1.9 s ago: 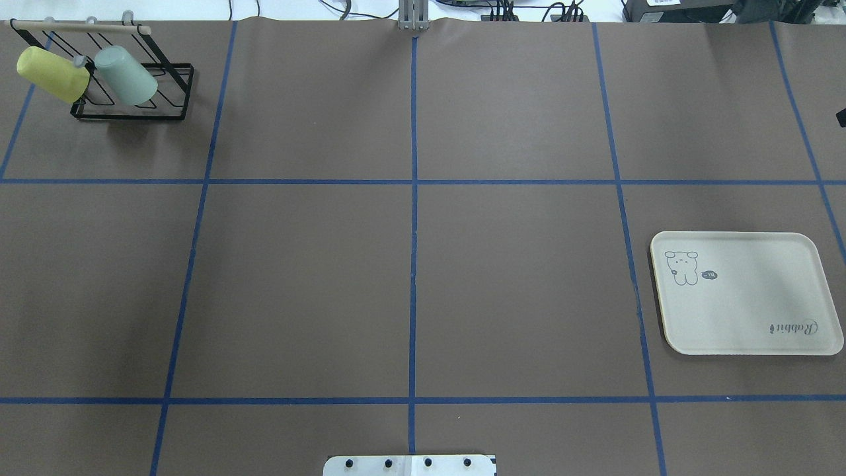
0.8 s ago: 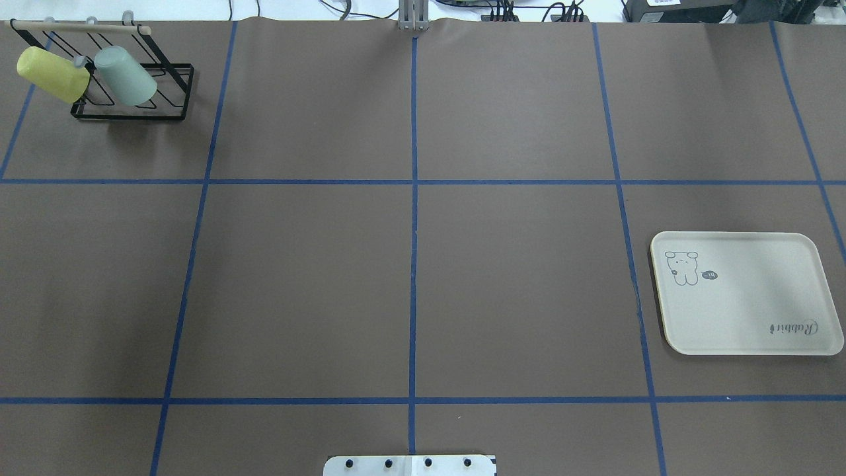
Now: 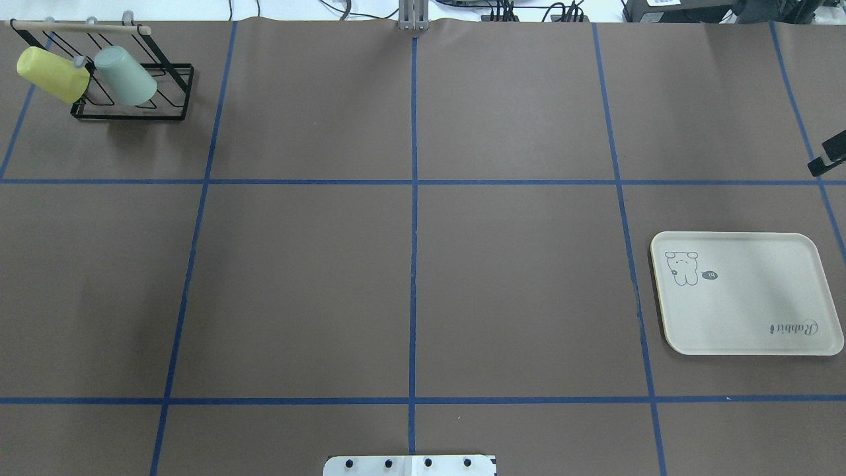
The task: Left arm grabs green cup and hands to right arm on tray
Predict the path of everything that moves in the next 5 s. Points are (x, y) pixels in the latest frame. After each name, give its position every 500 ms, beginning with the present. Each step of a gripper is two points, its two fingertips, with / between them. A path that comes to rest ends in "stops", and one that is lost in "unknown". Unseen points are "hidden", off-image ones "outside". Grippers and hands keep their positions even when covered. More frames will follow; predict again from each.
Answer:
pale green cup: (126, 75) (126, 75) (126, 75) (126, 75) (126, 75) (126, 75) (124, 75) (125, 75) (125, 58) (117, 31) (130, 15)
robot's left gripper: outside outside outside/(24, 132) (34, 101)/(87, 94) (77, 83)/(129, 78) (89, 79)/(141, 77) (89, 66)/(141, 66) (90, 66)/(139, 67) (103, 55)/(139, 55) (69, 15)/(110, 15) (89, 0)/outside
robot's right gripper: (816, 170)/outside (781, 175)/(827, 170) (767, 179)/(812, 173) (755, 177)/(799, 169) (743, 175)/(786, 166) (740, 178)/(783, 168) (739, 178)/(782, 168) (736, 177)/(779, 167) (734, 179)/(778, 168) (729, 181)/(772, 170) (714, 168)/(757, 157)

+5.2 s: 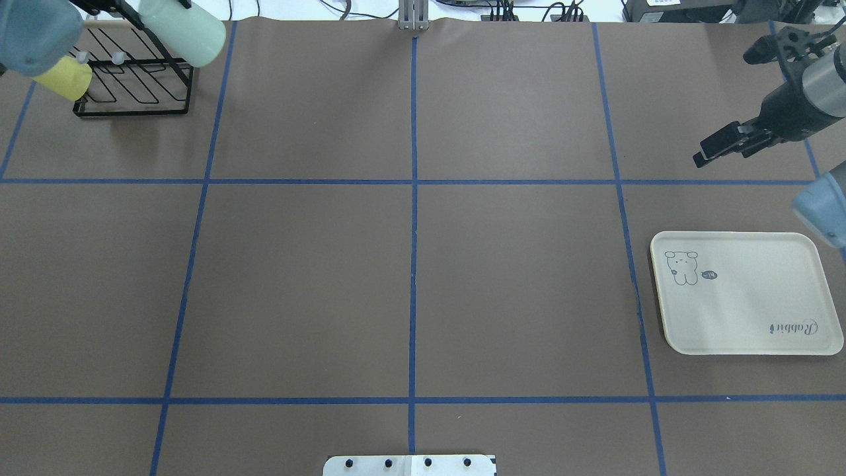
pale green cup: (182, 29) (303, 76) (376, 109) (428, 104) (433, 112) (420, 129) (419, 131) (427, 138) (437, 148) (448, 157) (471, 167)
robot's left gripper: (147, 25)/(189, 7) (284, 87)/(320, 59) (372, 134)/(402, 94) (409, 137)/(427, 82) (400, 160)/(408, 101) (391, 171)/(394, 109) (394, 172)/(394, 108) (401, 183)/(402, 119) (418, 194)/(419, 131) (422, 197)/(423, 135) (420, 198)/(421, 138)
robot's right gripper: (699, 163)/(741, 153) (637, 156)/(678, 158) (589, 142)/(623, 160) (573, 131)/(597, 164) (541, 127)/(553, 172) (504, 128)/(507, 186) (489, 144)/(487, 203) (479, 152)/(476, 210) (470, 161)/(467, 215) (459, 177)/(458, 204) (460, 189)/(459, 193)

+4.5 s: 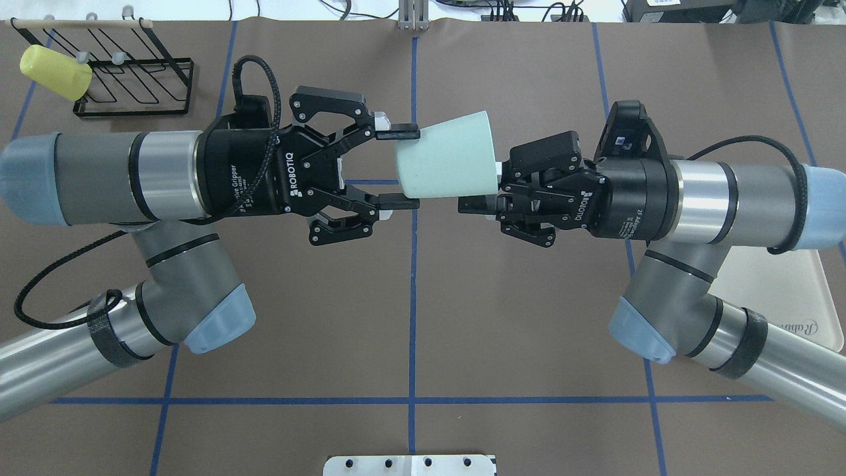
pale green cup: (448, 157) (472, 167) (499, 172) (573, 143) (650, 136) (725, 104) (740, 97) (741, 131) (754, 201) (773, 256) (774, 265)
robot's left gripper: (422, 197)/(423, 136) (420, 198)/(421, 138) (375, 191)/(371, 107) (298, 144)/(296, 72) (241, 149)/(268, 101) (221, 146)/(252, 102) (214, 140)/(245, 96) (196, 129)/(230, 91) (143, 123)/(184, 96) (121, 120)/(164, 98) (120, 120)/(163, 98)
robot's right gripper: (459, 177)/(458, 203) (460, 189)/(459, 193) (505, 196)/(505, 198) (572, 162)/(572, 164) (663, 144)/(664, 145) (740, 115)/(741, 116) (754, 101)/(755, 103) (757, 135)/(759, 135) (773, 217)/(774, 217) (790, 254)/(791, 253) (790, 264)/(792, 264)

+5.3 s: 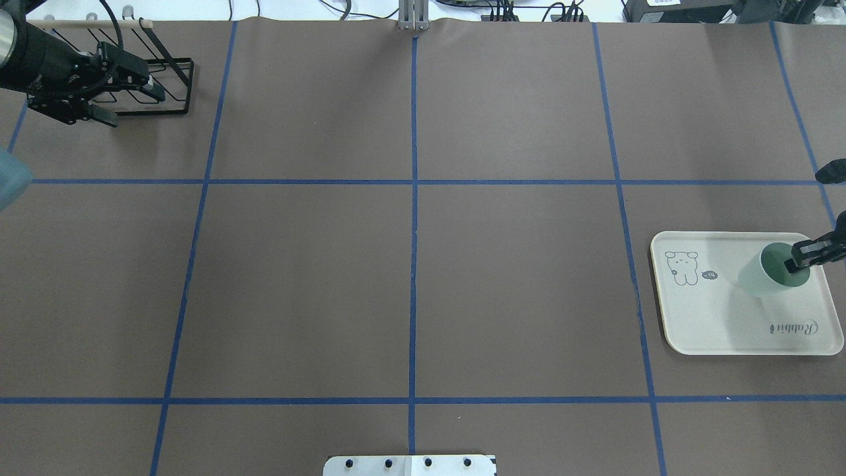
robot's left gripper: (120, 120)/(163, 98) (119, 120)/(164, 96) (118, 123)/(164, 99) (84, 112)/(135, 101) outside/(19, 156) outside outside outside outside outside outside
robot's right gripper: (789, 268)/(791, 268) (779, 271)/(792, 269) (773, 253)/(817, 246) (816, 210)/outside (839, 206)/outside outside outside outside outside stops

